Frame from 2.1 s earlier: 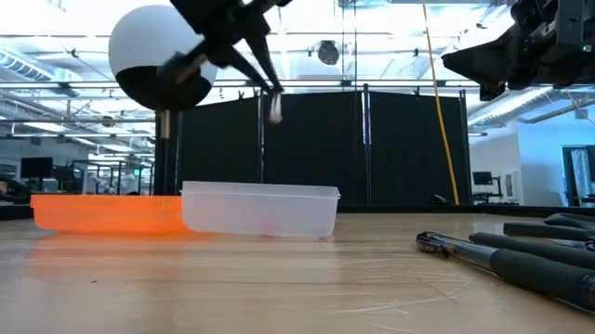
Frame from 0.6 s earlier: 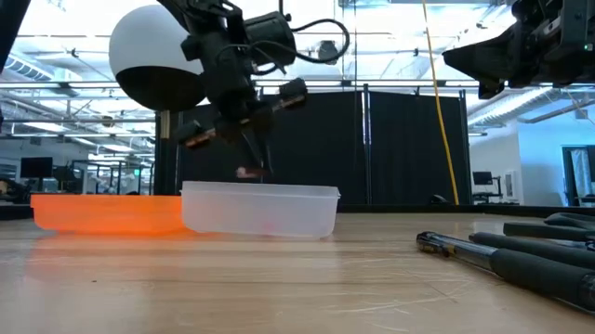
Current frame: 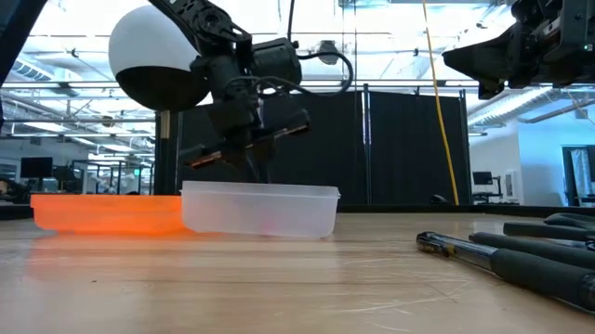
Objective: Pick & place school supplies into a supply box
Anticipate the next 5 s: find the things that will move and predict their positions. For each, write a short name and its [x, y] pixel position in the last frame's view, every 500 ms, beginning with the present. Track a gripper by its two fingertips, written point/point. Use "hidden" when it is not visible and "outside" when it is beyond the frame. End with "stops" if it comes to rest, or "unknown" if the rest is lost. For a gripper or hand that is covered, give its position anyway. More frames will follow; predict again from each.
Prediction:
robot's left gripper: [267, 199]/[265, 200] [267, 199]/[262, 201] [274, 197]/[265, 200] [286, 192]/[273, 197] [293, 185]/[271, 194] [289, 155]/[266, 162] [187, 151]/[184, 150] [144, 35]/[143, 35] [94, 89]/[71, 87] [4, 122]/outside outside
robot's right gripper: [446, 55]/[446, 55] [446, 53]/[446, 53] [446, 54]/[446, 54] [447, 53]/[447, 53] [450, 47]/[450, 47] [450, 44]/[450, 44] [450, 41]/[450, 41] [455, 10]/[455, 10] [456, 8]/[456, 8] [453, 23]/[453, 23] [452, 24]/[452, 24]

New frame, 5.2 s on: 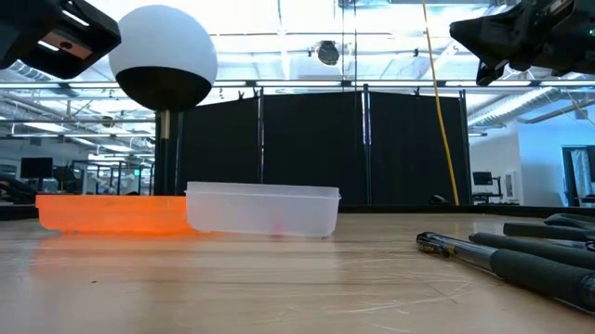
translucent supply box with orange lid: [188, 210] [188, 210] [188, 210] [188, 210] [188, 210] [188, 210] [188, 210] [188, 210] [185, 210] [176, 210] [174, 210]
robot's left gripper: outside outside outside outside outside [127, 148]/[119, 149] [250, 156]/[245, 158] [257, 169]/[252, 169] [233, 214]/[229, 214] [238, 216]/[221, 217] [247, 127]/[232, 130]
robot's right gripper: [452, 24]/[452, 24] [452, 28]/[452, 28] [451, 31]/[451, 31] [451, 32]/[451, 32] [451, 32]/[451, 32] [451, 34]/[451, 34] [451, 34]/[451, 34] [450, 40]/[450, 40] [450, 44]/[450, 44] [450, 47]/[450, 47] [450, 50]/[450, 50]

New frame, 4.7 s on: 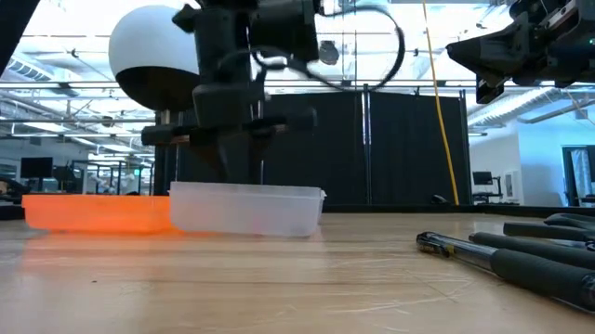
robot's left gripper: [249, 204]/[230, 206] [200, 98]/[198, 98] [165, 46]/[165, 46] [142, 24]/[141, 24] [133, 28]/[133, 28] [158, 58]/[157, 56] [158, 60]/[157, 59] [146, 54]/[143, 52] [145, 60]/[143, 58] stops
robot's right gripper: [450, 47]/[450, 47] [449, 59]/[449, 59] [451, 61]/[451, 61] [451, 60]/[451, 60] [450, 97]/[450, 97] [434, 82]/[434, 82] [416, 18]/[416, 18] [466, 50]/[466, 50] [546, 186]/[552, 186] [521, 203]/[557, 205] [548, 211]/[580, 210]

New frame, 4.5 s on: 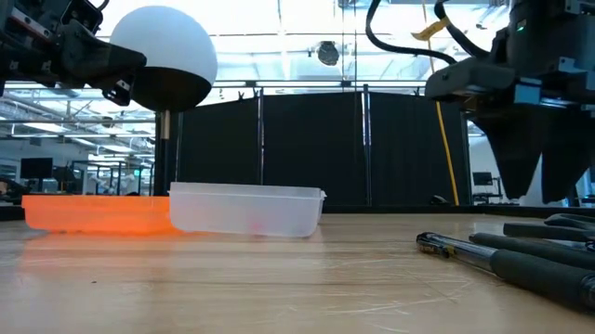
black-handled scissors: [552, 228] [553, 229] [554, 230] [549, 219] [543, 205] [425, 175] [308, 145] [255, 166] hidden hidden hidden
robot's right gripper: [521, 203]/[557, 205] [548, 211]/[580, 210] [567, 258]/outside outside [511, 199]/[516, 200] [376, 95]/[379, 98] [303, 133]/[305, 136] [249, 159]/[251, 162] [279, 191]/[282, 194] [276, 198]/[282, 203] [277, 196]/[293, 206]

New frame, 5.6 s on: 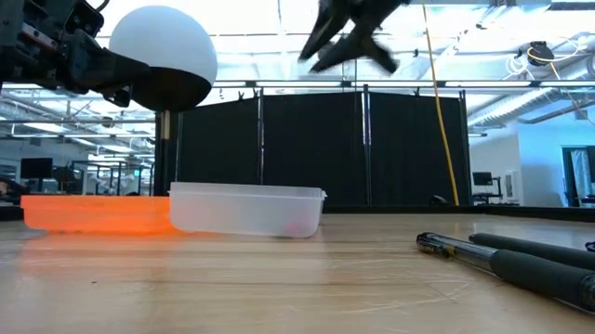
robot's left gripper: [150, 71]/[148, 69] [153, 74]/[151, 73] [152, 80]/[150, 79] [155, 83]/[154, 82] [195, 80]/[194, 80] [323, 103]/[322, 103] [457, 86]/[455, 86] [326, 48]/[325, 47] outside [146, 60]/[146, 60] [147, 49]/[147, 49]
robot's right gripper: [298, 63]/[307, 73] [362, 49]/[362, 50] [411, 62]/[411, 62] [439, 64]/[439, 64] [446, 73]/[446, 73] [445, 74]/[445, 74] [445, 68]/[445, 68] [445, 67]/[445, 67] [445, 62]/[445, 62] [445, 55]/[445, 55] [408, 31]/[408, 31]

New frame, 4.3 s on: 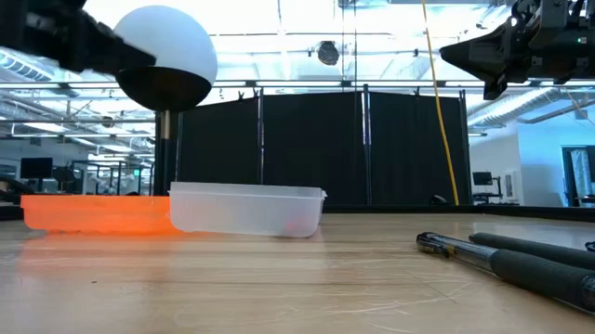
black pen: [592, 246] [592, 246] [592, 246] [592, 246] [592, 246] [592, 246] [592, 245] [582, 241] [561, 236] [472, 129] [352, 136]
robot's left gripper: [155, 56]/[155, 55] [143, 71]/[143, 71] [147, 55]/[146, 55] stops
robot's right gripper: [446, 59]/[446, 59] [423, 40]/[423, 40] [435, 33]/[435, 33] outside outside outside outside outside [588, 296]/[592, 295] [427, 133]/[432, 136] [305, 89]/[307, 92]

